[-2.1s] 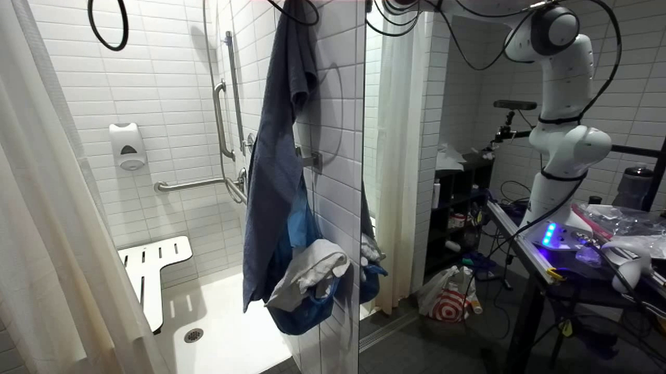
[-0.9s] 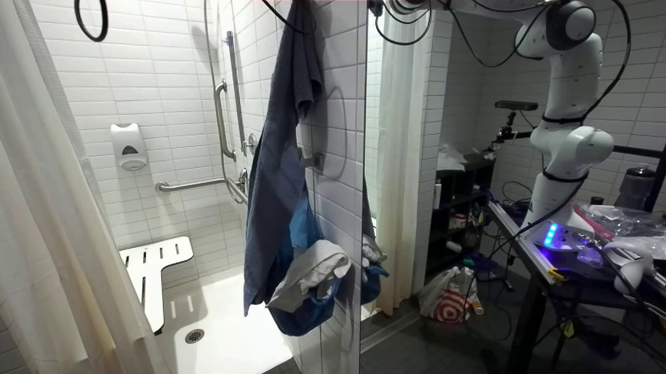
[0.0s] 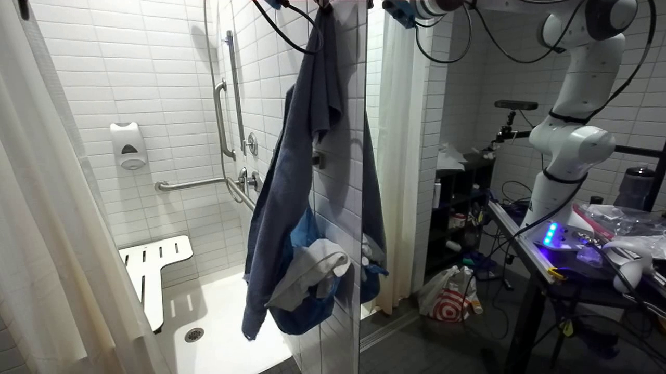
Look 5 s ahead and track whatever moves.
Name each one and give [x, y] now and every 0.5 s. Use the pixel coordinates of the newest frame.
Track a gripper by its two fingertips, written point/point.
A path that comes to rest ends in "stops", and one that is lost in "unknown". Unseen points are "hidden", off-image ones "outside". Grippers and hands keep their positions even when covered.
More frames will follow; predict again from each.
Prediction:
dark blue towel: [292, 166] [292, 169] [291, 161] [291, 158] [290, 154] [287, 146] [283, 139] [279, 134] stops
gripper: [330, 14]/[330, 14] [329, 11]/[329, 11] outside outside outside outside outside outside outside outside outside

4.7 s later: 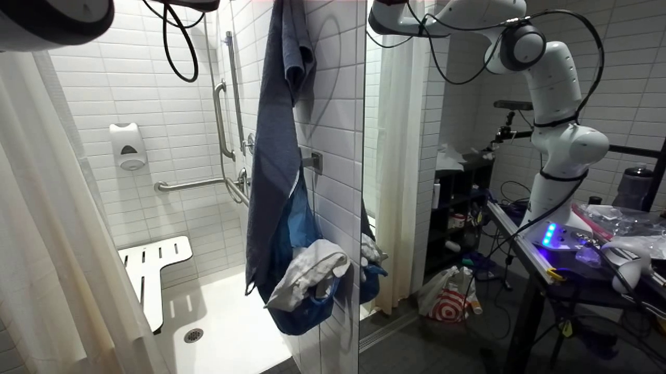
dark blue towel: [275, 135] [275, 136] [275, 142] [273, 151] [271, 156] [271, 159] [275, 156] [278, 153] [283, 154] [290, 151] [296, 141]
gripper: outside outside outside [288, 8]/[287, 8] [288, 19]/[288, 19] [287, 38]/[287, 38] [288, 58]/[287, 58] [294, 68]/[294, 68] [302, 72]/[302, 72] [313, 68]/[312, 68] [319, 55]/[319, 55]

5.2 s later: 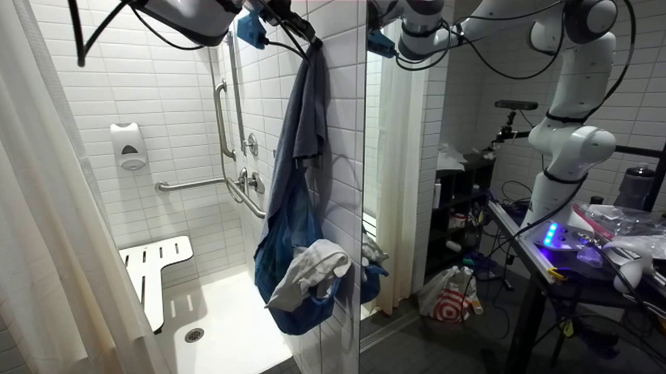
dark blue towel: [298, 136] [302, 120] [305, 105] [304, 96] [299, 88] [294, 85] [292, 91] [292, 93] [291, 95] [291, 101] [293, 113]
gripper: [321, 46]/[321, 46] outside outside outside outside outside outside outside outside outside outside

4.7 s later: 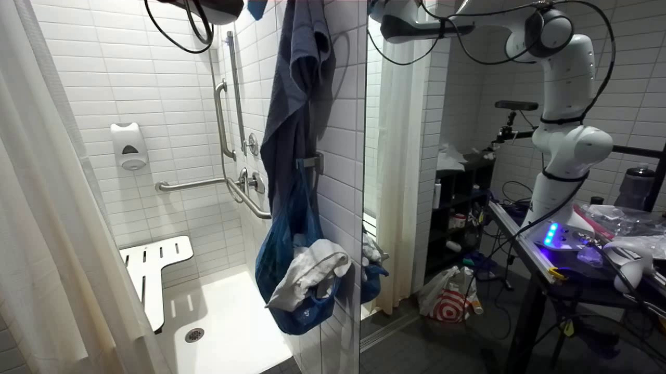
dark blue towel: [291, 105] [294, 117] [295, 129] [298, 137] [299, 136] [300, 124] [303, 109] [301, 101] [291, 100] [278, 104] [268, 113]
gripper: outside outside [309, 27]/[309, 27] [310, 41]/[309, 41] [310, 41]/[310, 41] [315, 12]/[315, 12] outside outside outside outside outside

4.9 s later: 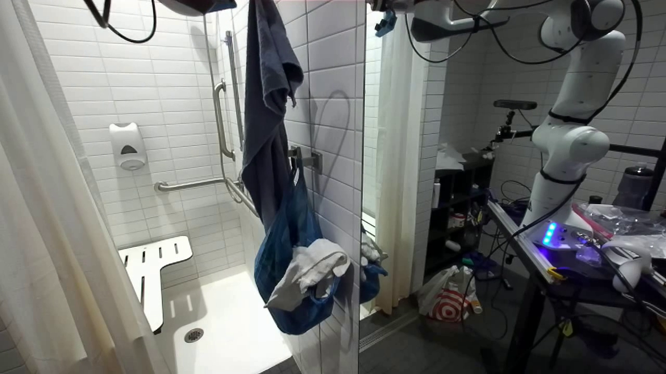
dark blue towel: [267, 110] [268, 120] [268, 127] [268, 122] [267, 116] [253, 115] [240, 129] [230, 146] [235, 152] [242, 133] [251, 132]
gripper: outside [268, 10]/[268, 10] [265, 26]/[264, 26] [271, 26]/[271, 26] [249, 4]/[249, 4] outside outside outside outside [225, 2]/[225, 2] [238, 0]/[238, 1]

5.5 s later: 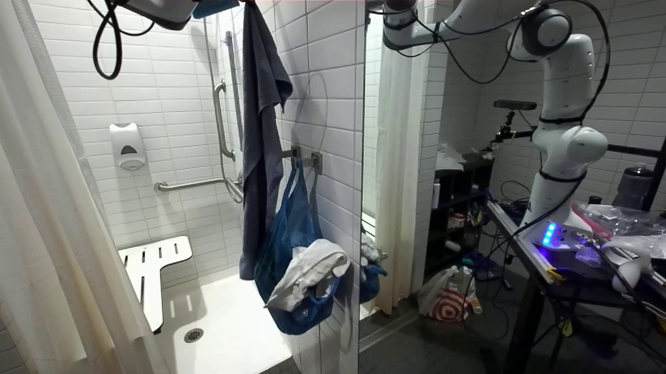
dark blue towel: [262, 135] [267, 131] [265, 129] [257, 127] [250, 126] [254, 128] [258, 129] [264, 131] [275, 131] stops
gripper: [254, 3]/[254, 3] [260, 4]/[259, 4] outside outside outside outside [247, 0]/[247, 0] [260, 12]/[260, 13] [281, 23]/[281, 23] [283, 22]/[283, 22] [286, 19]/[285, 20]

